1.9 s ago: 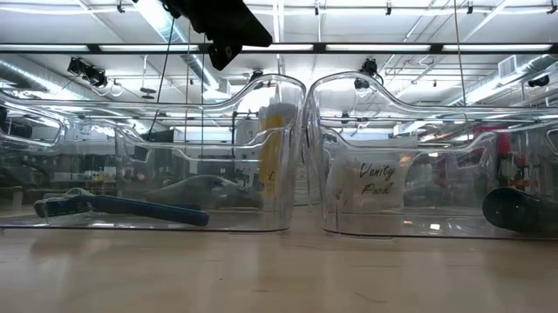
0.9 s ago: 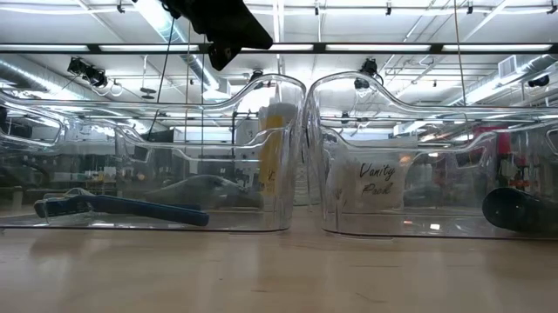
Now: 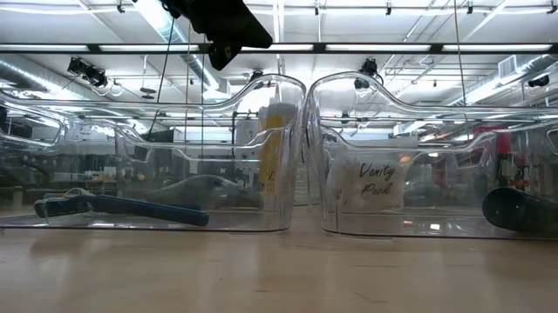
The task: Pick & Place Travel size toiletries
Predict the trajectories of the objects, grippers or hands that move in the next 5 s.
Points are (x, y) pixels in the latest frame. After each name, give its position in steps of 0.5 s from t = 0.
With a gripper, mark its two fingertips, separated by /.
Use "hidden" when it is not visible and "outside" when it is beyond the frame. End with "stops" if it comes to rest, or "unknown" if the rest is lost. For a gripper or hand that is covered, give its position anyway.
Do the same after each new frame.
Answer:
robot's left gripper: (270, 44)/(270, 43) (270, 44)/(270, 43) (270, 44)/(270, 43) (270, 44)/(270, 43) (270, 45)/(270, 42) (270, 45)/(270, 43) (265, 52)/(265, 50) stops

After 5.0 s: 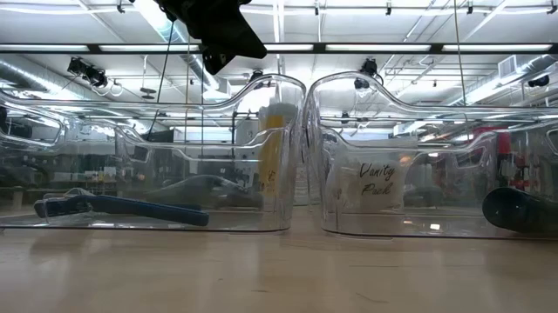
white translucent toiletry packet: hidden hidden hidden hidden hidden (534, 31) (497, 37) (429, 16) (397, 22) (379, 39) (374, 68)
robot's left gripper: (264, 55)/(264, 54) (264, 55)/(264, 53) (263, 53)/(263, 52) (260, 38)/(260, 37) (242, 8)/(241, 8) (235, 12)/(235, 12) (235, 12)/(235, 12) (238, 14)/(237, 13) (245, 8)/(245, 8) (247, 13)/(247, 12) (248, 17)/(248, 17)
robot's right gripper: outside outside outside outside outside outside outside outside outside (358, 12)/(358, 12) (355, 43)/(355, 43)

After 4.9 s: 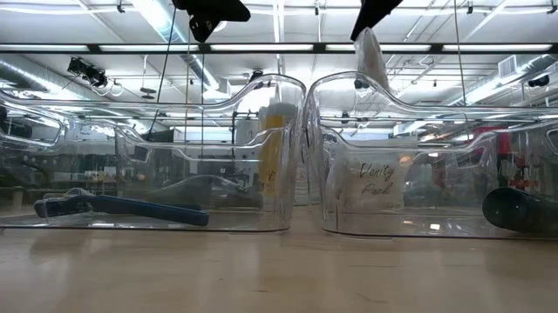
white translucent toiletry packet: (372, 63) (382, 88) (404, 141) (411, 168) (408, 177) (408, 184) stops
robot's left gripper: (248, 17)/(248, 16) (248, 18)/(248, 18) (248, 19)/(248, 19) (249, 21)/(249, 21) (249, 26)/(250, 23) (249, 34)/(250, 32) (254, 26)/(254, 26) (260, 26)/(260, 25) (252, 11)/(252, 11) outside outside
robot's right gripper: (355, 40)/(355, 40) (362, 70)/(362, 70) (387, 133)/(387, 133) (390, 147)/(390, 147) (387, 146)/(385, 145) (386, 146)/(378, 143) (371, 141)/(366, 139) (362, 129)/(360, 128) (366, 96)/(364, 97) (377, 53)/(376, 54) (383, 45)/(383, 46)

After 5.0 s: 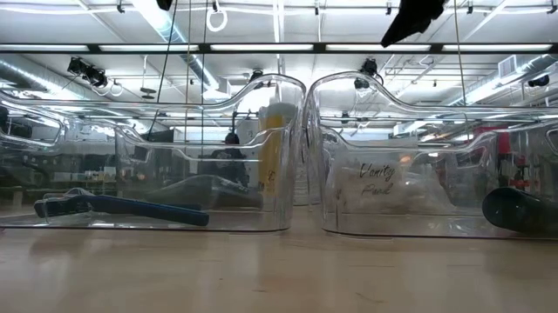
robot's right gripper: (383, 45)/(383, 46) (404, 76)/(405, 76) (417, 97)/(417, 97) (416, 134)/(416, 134) (398, 123)/(398, 123) (372, 119)/(372, 119) (352, 127)/(352, 127) (338, 137)/(338, 137) (335, 152)/(340, 155) (332, 152)/(341, 158) (335, 174)/(346, 178)

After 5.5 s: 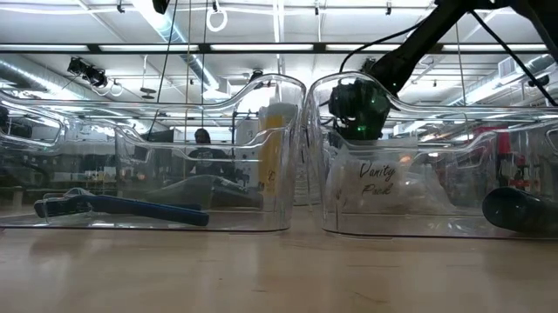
robot's right gripper: (335, 188)/(346, 190) (335, 194)/(344, 196) (339, 196)/(345, 197) (340, 197)/(345, 197) (339, 196)/(347, 195) (339, 196)/(348, 197) (338, 185)/(348, 187) (329, 186)/(340, 188) (335, 198)/(345, 199) (336, 203)/(344, 201) (339, 203)/(345, 202)

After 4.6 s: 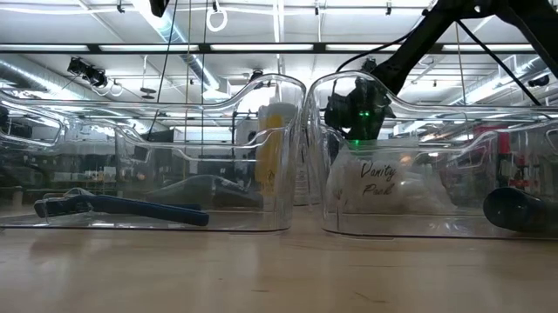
dark travel-size tube: hidden hidden hidden hidden hidden (361, 145) (364, 133) (365, 112) (368, 76) (381, 50) (399, 29)
robot's right gripper: (336, 202)/(344, 201) (340, 203)/(345, 202) (341, 203)/(345, 202) (343, 203)/(347, 202) (341, 177)/(345, 177) (340, 151)/(343, 151) (343, 126)/(347, 126) (342, 111)/(344, 113) (340, 62)/(339, 70) (350, 31)/(343, 42) (368, 3)/(356, 18)

